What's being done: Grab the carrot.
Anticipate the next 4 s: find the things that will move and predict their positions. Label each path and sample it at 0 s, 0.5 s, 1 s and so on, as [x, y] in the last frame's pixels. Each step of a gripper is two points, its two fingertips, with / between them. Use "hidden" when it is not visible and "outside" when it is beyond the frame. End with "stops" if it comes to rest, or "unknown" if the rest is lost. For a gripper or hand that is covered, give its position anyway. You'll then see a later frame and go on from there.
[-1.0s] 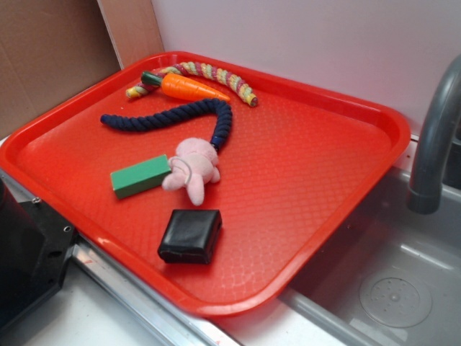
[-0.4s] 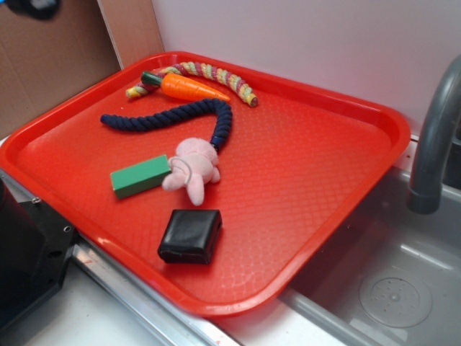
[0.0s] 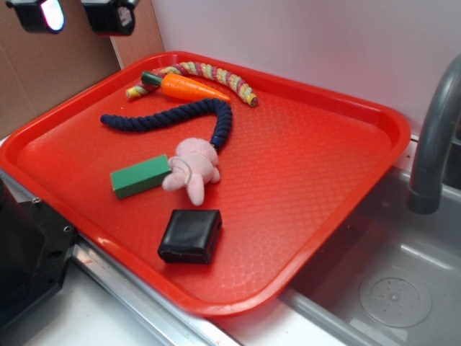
orange toy carrot: [184, 87] [184, 87] [184, 87] [184, 87] [184, 87] [184, 90] [181, 97] [151, 73] [103, 4]
dark blue rope: [177, 118] [177, 118] [177, 118] [177, 118] [177, 118] [178, 118] [174, 127] [166, 138] [164, 141]
pink plush bunny: [193, 168] [193, 168] [193, 168] [193, 168] [193, 168] [193, 170] [184, 188] [163, 195] [157, 198]
robot's right gripper: [56, 32]/[113, 34] [67, 26]/[123, 18] [66, 24]/[123, 15] [127, 62]/[175, 48] [155, 85]/[198, 69] [159, 97]/[202, 85] [160, 107]/[196, 99] [143, 82]/[180, 77] [111, 8]/[151, 11]

